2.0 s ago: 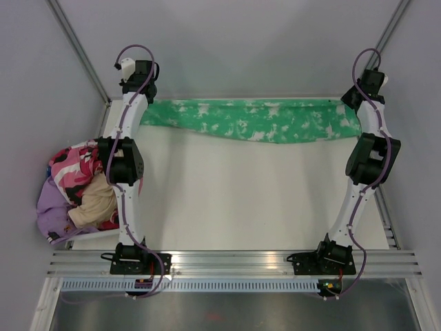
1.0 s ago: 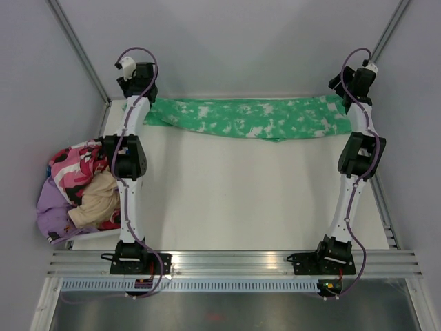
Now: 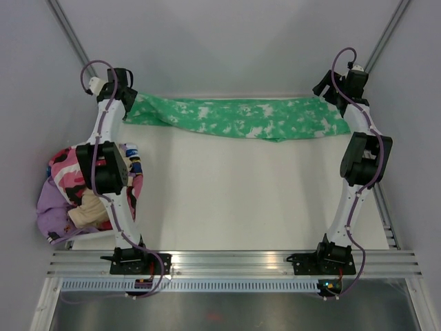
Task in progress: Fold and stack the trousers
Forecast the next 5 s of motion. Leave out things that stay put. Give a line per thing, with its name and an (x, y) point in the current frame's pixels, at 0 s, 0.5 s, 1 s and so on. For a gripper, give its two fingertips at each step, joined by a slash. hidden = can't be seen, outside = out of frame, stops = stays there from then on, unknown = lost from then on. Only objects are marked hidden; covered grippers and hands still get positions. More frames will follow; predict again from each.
green tie-dye trousers: (256, 117) (255, 117) (252, 117) (252, 117) (252, 117) (252, 117) (252, 117) (252, 117) (253, 118) (254, 122) (257, 138)
robot's left gripper: (125, 114)/(131, 99) (138, 112)/(140, 104) (138, 109)/(139, 96) (134, 116)/(136, 104) (137, 109)/(138, 93) (140, 105)/(140, 104) (131, 101)/(131, 101) (142, 95)/(142, 95) (149, 119)/(149, 119) (148, 120)/(148, 120) (142, 136)/(142, 136)
robot's right gripper: (314, 89)/(329, 97) (315, 91)/(330, 99) (312, 94)/(327, 102) (310, 96)/(326, 104) (310, 98)/(326, 106) (310, 98)/(326, 106) (311, 98)/(327, 106) (320, 121)/(325, 125) (326, 129)/(326, 130) (327, 133)/(327, 133) (330, 154)/(330, 154)

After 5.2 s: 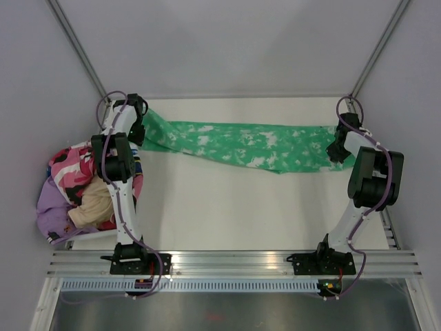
robot's left gripper: (139, 147)/(139, 147) (139, 127)/(139, 126) (144, 118)/(150, 109) (141, 128)/(147, 118) (135, 138)/(141, 128) (136, 145)/(140, 136) (136, 140)/(139, 132) (138, 136)/(138, 136) (130, 129)/(130, 129) (125, 138)/(125, 138) (122, 140)/(127, 129)
robot's right gripper: (333, 161)/(333, 161) (313, 134)/(320, 137) (226, 116)/(237, 108) (204, 145)/(214, 135) (207, 141)/(212, 136) (210, 138)/(210, 138) (209, 138)/(209, 138) (208, 137)/(208, 137) (211, 128)/(211, 128) (212, 122)/(212, 122) (201, 118)/(216, 112)

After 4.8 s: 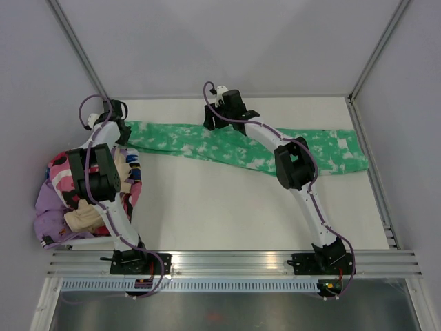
robot's left gripper: (125, 142)/(126, 140) (124, 126)/(131, 113) (181, 111)/(191, 104) (186, 136)/(195, 132) (186, 141)/(196, 136) (184, 135)/(196, 129) (141, 121)/(151, 106) (122, 137)/(130, 118) (124, 149)/(129, 132) (129, 137)/(129, 137) (126, 114)/(126, 114)
robot's right gripper: (204, 125)/(215, 120) (216, 112)/(233, 107) (256, 130)/(271, 131) (255, 133)/(268, 133) (259, 130)/(272, 132) (259, 128)/(274, 130) (330, 109)/(347, 121) (327, 134)/(342, 147) (328, 127)/(342, 140) (325, 124)/(339, 137) (245, 121)/(260, 121)

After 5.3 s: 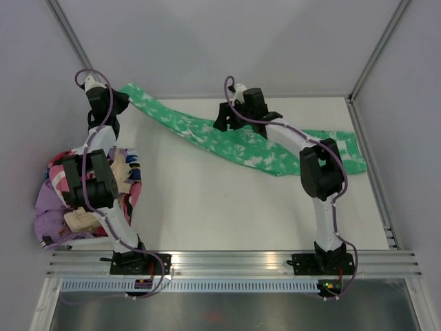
green tie-dye trousers: (256, 142) (254, 141) (248, 142) (244, 142) (252, 146) (257, 148) stops
robot's left gripper: (126, 95)/(126, 95) (134, 95)/(134, 95) (139, 94)/(139, 94) (141, 96)/(141, 96) (172, 100)/(172, 100) (240, 129)/(240, 129) (248, 143)/(248, 143) (240, 138)/(259, 145) (195, 131)/(211, 126) (174, 138)/(190, 132) (174, 141)/(190, 137)
robot's right gripper: (215, 126)/(227, 122) (179, 151)/(191, 145) (171, 144)/(184, 141) (161, 151)/(174, 148) (250, 93)/(268, 99) (306, 117)/(326, 129) (300, 129)/(319, 140) (271, 126)/(287, 135) (244, 139)/(258, 148) (242, 131)/(255, 140) (246, 132)/(247, 133)

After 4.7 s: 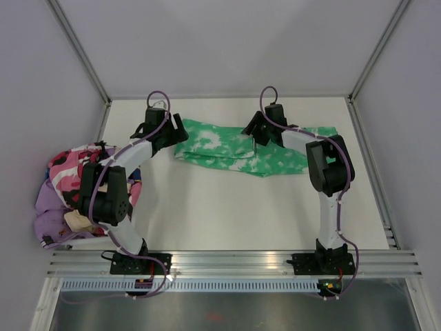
green tie-dye trousers: (260, 149) (260, 149) (260, 149) (260, 149) (260, 149) (258, 148) (222, 133) (209, 119) (226, 128) (223, 126) (211, 126)
robot's left gripper: (171, 141)/(188, 136) (171, 144)/(187, 139) (166, 143)/(182, 138) (172, 140)/(187, 136) (184, 147)/(195, 144) (189, 145)/(190, 144) (156, 108)/(156, 108) (159, 81)/(159, 81) (197, 98)/(197, 98) (186, 92)/(186, 92) (153, 102)/(153, 102)
robot's right gripper: (242, 133)/(252, 139) (249, 135)/(249, 135) (247, 140)/(257, 143) (246, 122)/(246, 122) (239, 157)/(239, 157) (242, 148)/(242, 148) (255, 119)/(259, 119) (260, 135)/(264, 135) (287, 135)/(291, 136) (243, 123)/(245, 124) (200, 129)/(202, 129)

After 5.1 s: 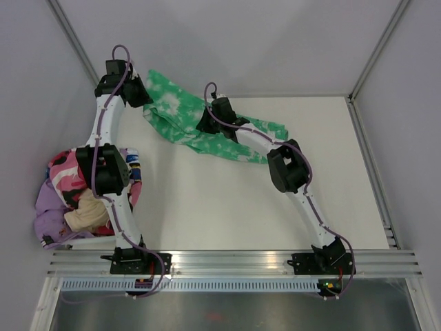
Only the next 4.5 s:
green tie-dye trousers: (209, 126) (203, 127) (202, 132) (207, 131) (229, 134) (230, 136) (215, 132) (217, 131) (224, 133) (232, 133)
robot's left gripper: (152, 102)/(152, 102) (143, 106)/(143, 106) (142, 121)/(142, 121) (158, 106)/(158, 106) (216, 98)/(216, 98) (209, 101)/(209, 101) (164, 99)/(164, 99) (169, 104)/(169, 104) (196, 101)/(197, 101) (225, 101)/(225, 101)
robot's right gripper: (196, 128)/(199, 128) (190, 129)/(192, 129) (193, 139)/(195, 139) (232, 101)/(238, 102) (298, 126)/(304, 129) (273, 122)/(277, 124) (201, 131)/(203, 131) (182, 129)/(184, 130) (195, 122)/(198, 123) (263, 102)/(266, 105)

